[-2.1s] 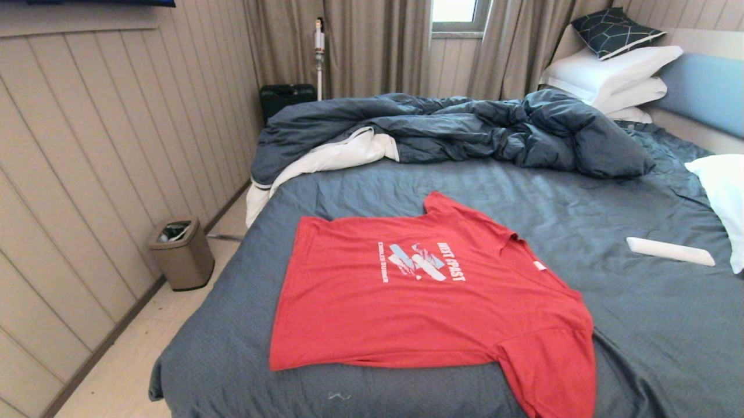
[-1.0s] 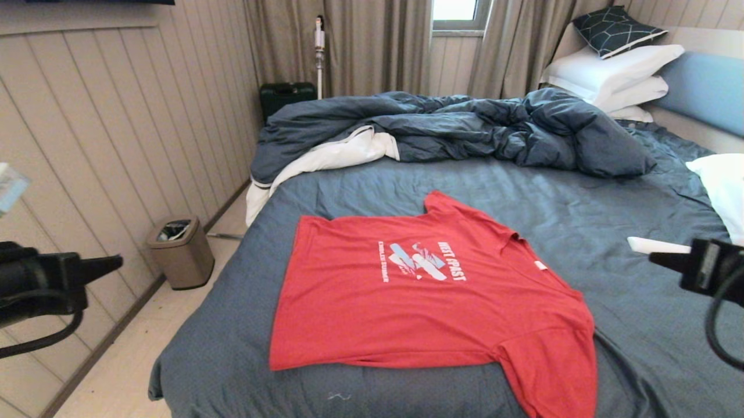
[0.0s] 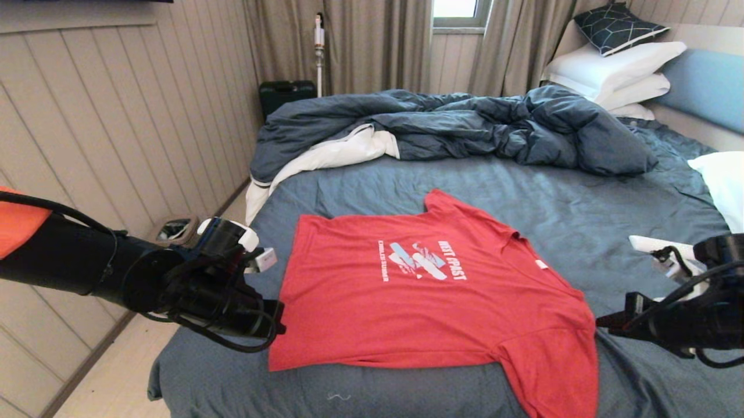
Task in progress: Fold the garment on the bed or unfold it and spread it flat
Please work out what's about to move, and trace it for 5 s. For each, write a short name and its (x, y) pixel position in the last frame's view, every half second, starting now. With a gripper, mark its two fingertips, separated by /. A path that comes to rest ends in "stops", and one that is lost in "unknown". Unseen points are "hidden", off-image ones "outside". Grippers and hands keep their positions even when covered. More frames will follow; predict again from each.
robot's left gripper: (279, 330)/(280, 331) (284, 328)/(285, 328) (286, 323)/(287, 324) (289, 317)/(290, 317) (290, 317)/(291, 317) (289, 323)/(290, 323) (266, 330)/(293, 332) (256, 330)/(297, 332) (259, 332)/(303, 334) (270, 333)/(292, 334) (275, 344)/(276, 344)
robot's right gripper: (595, 324)/(607, 331) (573, 375)/(611, 389) (572, 392)/(620, 407) (557, 391)/(602, 395) (571, 395)/(585, 396) (580, 395)/(581, 395) stops

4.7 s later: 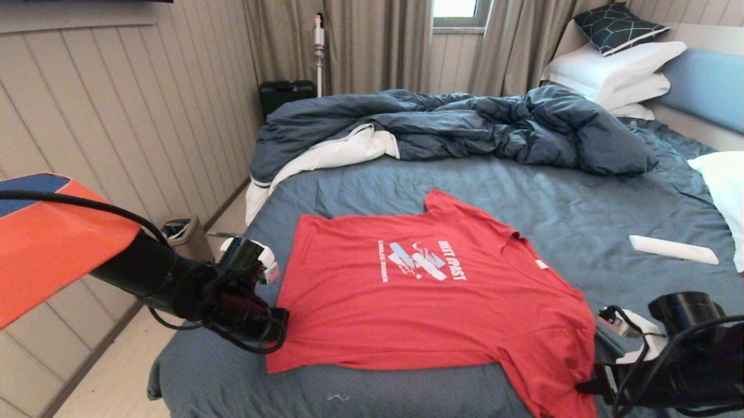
red T-shirt: (435, 300) (435, 303) (435, 311) (436, 318) (438, 324) (442, 311) (442, 291) (439, 291) (438, 307) (436, 327) (435, 330)
robot's left gripper: (278, 339)/(279, 339) (273, 349)/(274, 349) (268, 359)/(269, 359) (258, 369)/(259, 369) (249, 383)/(250, 383) (256, 323)/(257, 324) (268, 285)/(269, 286) (268, 297)/(269, 297) (247, 336)/(248, 336) (236, 372)/(237, 373) (240, 380)/(241, 381)
robot's right gripper: (578, 391)/(580, 391) (589, 396)/(591, 396) outside outside outside (648, 385)/(650, 385) (608, 328)/(609, 328) (585, 326)/(586, 326) (612, 371)/(613, 371) (635, 409)/(636, 409) (639, 402)/(641, 402)

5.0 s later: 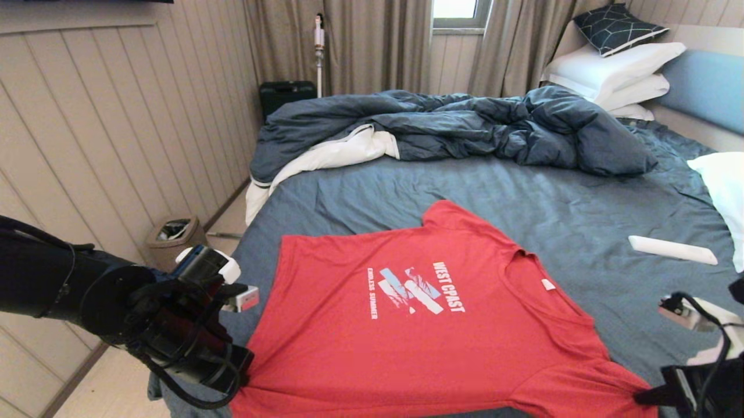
red T-shirt: (435, 330) (435, 306) (431, 301) stops
robot's left gripper: (240, 380)/(241, 381) (250, 332)/(251, 333) (261, 319)/(262, 319) (265, 317)/(269, 318) (250, 309)/(279, 314) (233, 300)/(273, 305) (229, 316)/(235, 316) (211, 348)/(212, 348) (206, 358)/(207, 358) (213, 356)/(214, 356) (213, 359)/(214, 359)
robot's right gripper: (639, 402)/(641, 402) (617, 362)/(618, 362) (579, 330)/(580, 330) (561, 329)/(568, 329) (554, 324)/(584, 327) (566, 321)/(607, 325) (585, 338)/(612, 340) (596, 349)/(611, 350) (572, 345)/(606, 347) (557, 350)/(597, 351) (555, 351)/(579, 350)

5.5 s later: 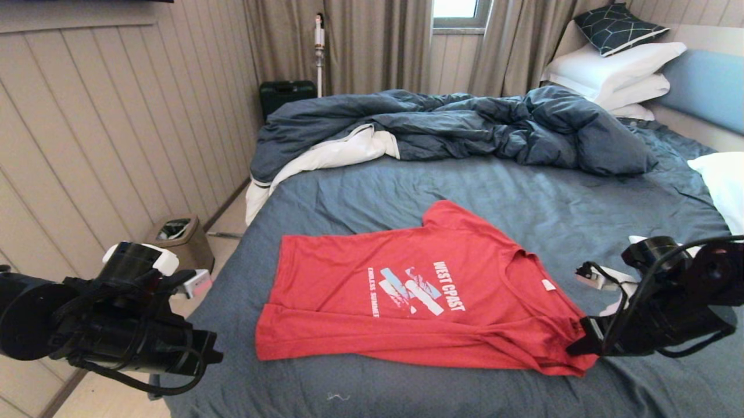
robot's left gripper: (216, 359)/(217, 359) (217, 359)/(218, 359) (217, 358)/(218, 358) (217, 359)/(218, 359) (218, 358)/(219, 358) (219, 357)/(220, 357) (221, 360)/(222, 360) (223, 354)/(224, 354) (227, 333)/(228, 333) (230, 328)/(231, 328) (237, 327)/(238, 327)
robot's right gripper: (570, 353)/(572, 353) (585, 339)/(587, 339) (573, 337)/(594, 339) (565, 337)/(602, 338) (551, 344)/(592, 344) (560, 348)/(577, 347) (570, 348)/(571, 348) (563, 304)/(564, 304) (543, 272)/(544, 273) (539, 276)/(541, 277) (547, 299)/(549, 300)

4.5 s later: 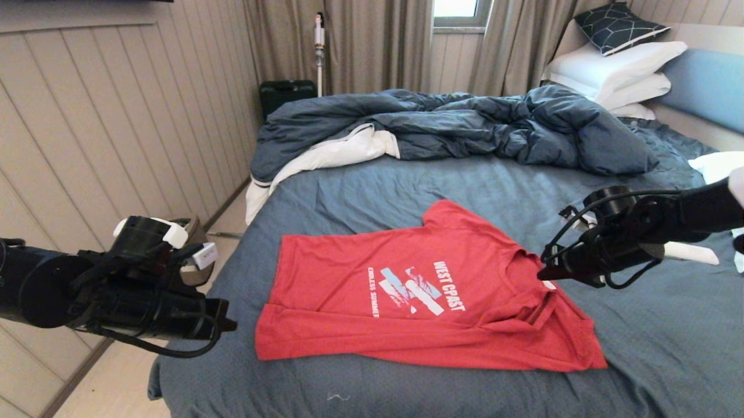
robot's left gripper: (231, 328)/(232, 328) (238, 327)/(239, 327) (241, 328)/(242, 328) (266, 323)/(267, 323) (304, 333)/(306, 334) (320, 342)/(321, 342) (326, 346)/(327, 347) (341, 373)/(342, 374) (326, 368)/(327, 368) (307, 335)/(307, 335) (301, 295)/(302, 296)
robot's right gripper: (540, 277)/(541, 277) (545, 303)/(547, 304) (534, 332)/(535, 332) (520, 339)/(522, 338) (498, 324)/(500, 324) (481, 293)/(483, 293) (477, 280)/(478, 280) (496, 279)/(498, 279) (505, 270)/(507, 270) stops

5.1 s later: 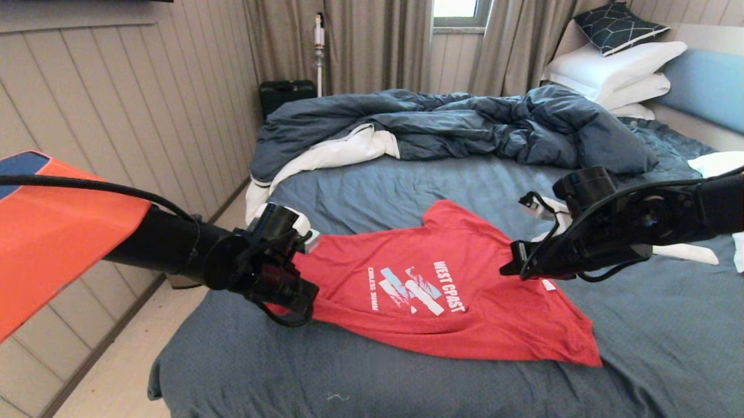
robot's left gripper: (299, 294)/(300, 295) (296, 301)/(297, 301) (276, 304)/(282, 306) (259, 308)/(292, 320) (257, 318)/(299, 333) (277, 326)/(280, 327) (282, 310)/(283, 310) (282, 271)/(283, 271) (288, 269)/(289, 269) (294, 271)/(295, 272) (297, 271)/(298, 271)

